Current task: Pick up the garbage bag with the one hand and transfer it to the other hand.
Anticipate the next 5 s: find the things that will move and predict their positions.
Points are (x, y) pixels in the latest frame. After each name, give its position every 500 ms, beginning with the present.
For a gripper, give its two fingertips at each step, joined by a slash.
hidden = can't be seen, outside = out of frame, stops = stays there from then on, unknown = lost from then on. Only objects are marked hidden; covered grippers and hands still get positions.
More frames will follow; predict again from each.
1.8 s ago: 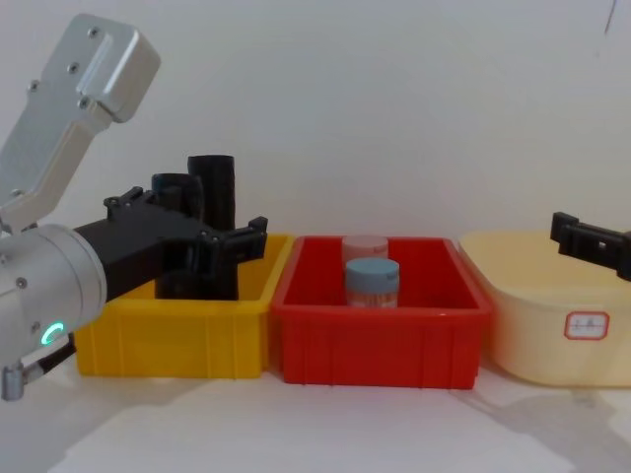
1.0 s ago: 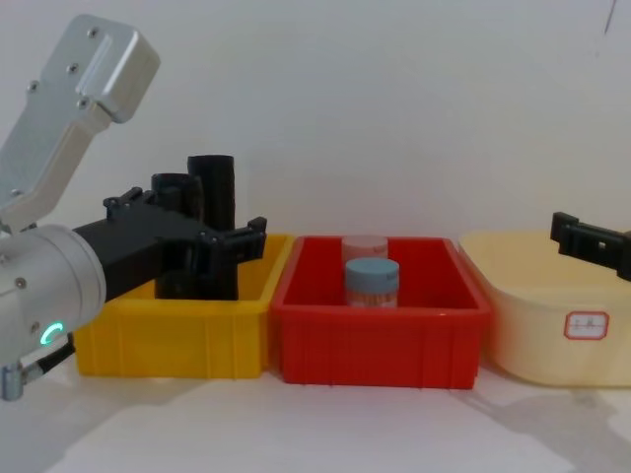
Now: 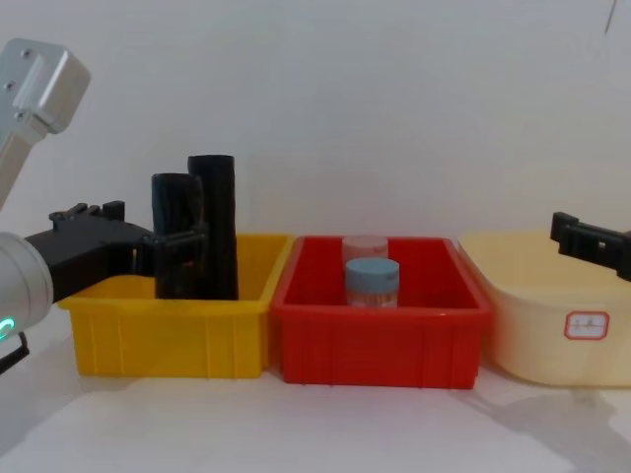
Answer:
black garbage bag roll: (179, 258) (179, 258) (179, 258) (179, 258) (179, 258) (189, 240) (227, 191) (287, 135) (371, 125) (427, 151) (438, 166)
robot's left gripper: (124, 206)/(203, 230) (123, 207)/(200, 225) (123, 208)/(198, 224) (133, 215)/(203, 229) (152, 221)/(211, 231) (181, 210)/(215, 217) (214, 144)/(242, 148) (275, 78)/(301, 80) (383, 71)/(410, 71) (439, 107)/(466, 109) (443, 120)/(471, 123)

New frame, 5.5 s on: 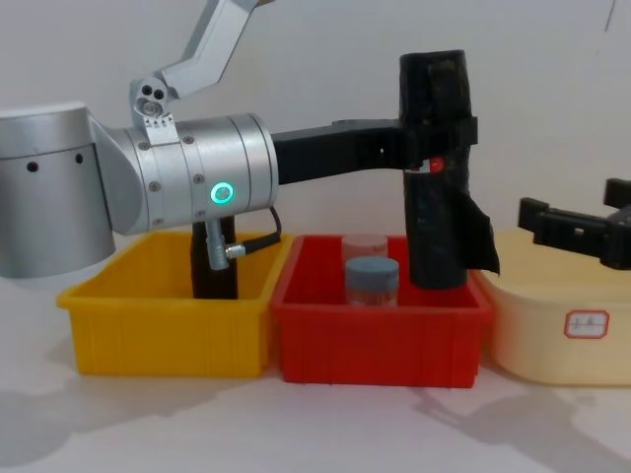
black garbage bag roll: (439, 170) (439, 170) (439, 170) (439, 170) (439, 170) (438, 171) (441, 166) (452, 152) hidden hidden hidden
robot's left gripper: (444, 122)/(472, 125) (444, 122)/(472, 126) (444, 123)/(472, 126) (444, 123)/(472, 126) (444, 123)/(472, 126) (444, 123)/(472, 126) (444, 123)/(472, 126) (440, 122)/(479, 126) (425, 121)/(494, 129) stops
robot's right gripper: (520, 213)/(602, 190) (475, 227)/(550, 199) (469, 246)/(541, 221) (452, 255)/(522, 234) (418, 232)/(486, 213) (387, 223)/(451, 201) (388, 237)/(425, 222) (401, 219)/(438, 205) (465, 178)/(504, 168) (577, 163)/(619, 154) outside

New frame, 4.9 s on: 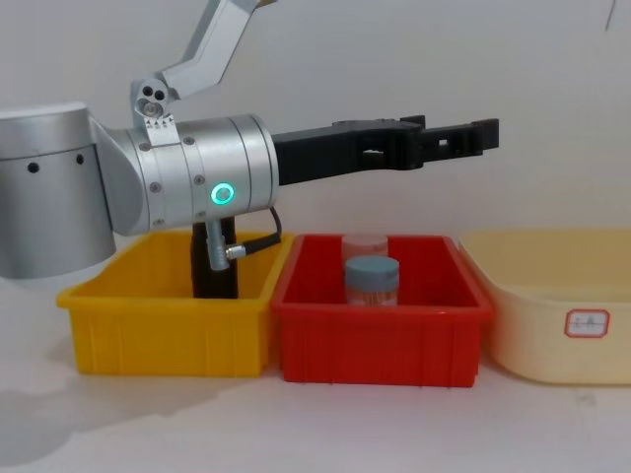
robot's left gripper: (425, 121)/(494, 129) (425, 121)/(494, 129) (374, 122)/(442, 129) (282, 133)/(350, 139) (214, 156)/(283, 164) (190, 165)/(260, 175) (184, 168)/(254, 178) stops
robot's right gripper: outside outside outside (612, 158)/outside (500, 183)/(560, 154) (410, 201)/(465, 176) (367, 213)/(419, 189) (346, 246)/(396, 219) (342, 260)/(390, 233) (342, 261)/(391, 237) (337, 268)/(385, 247)

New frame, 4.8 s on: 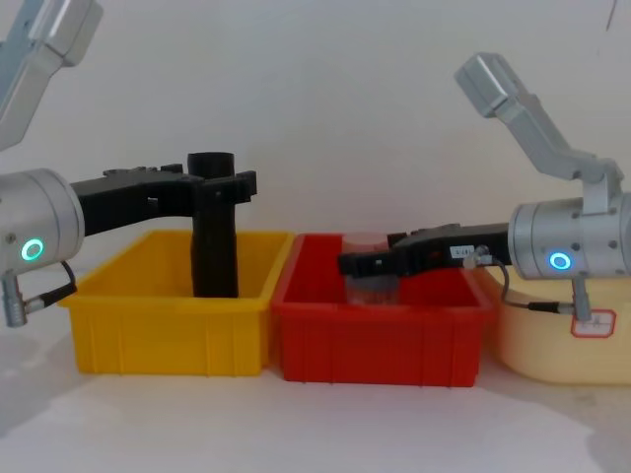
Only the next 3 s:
toothpick jar with blue lid: (372, 303) (370, 303) (375, 281) (406, 206) (497, 174) (586, 238) (623, 303)
robot's right gripper: (339, 263)/(387, 242) (338, 270)/(379, 252) (348, 253)/(380, 239) (380, 160)/(414, 147) (479, 118)/(517, 103) (559, 179)/(602, 161) (567, 198)/(629, 170)

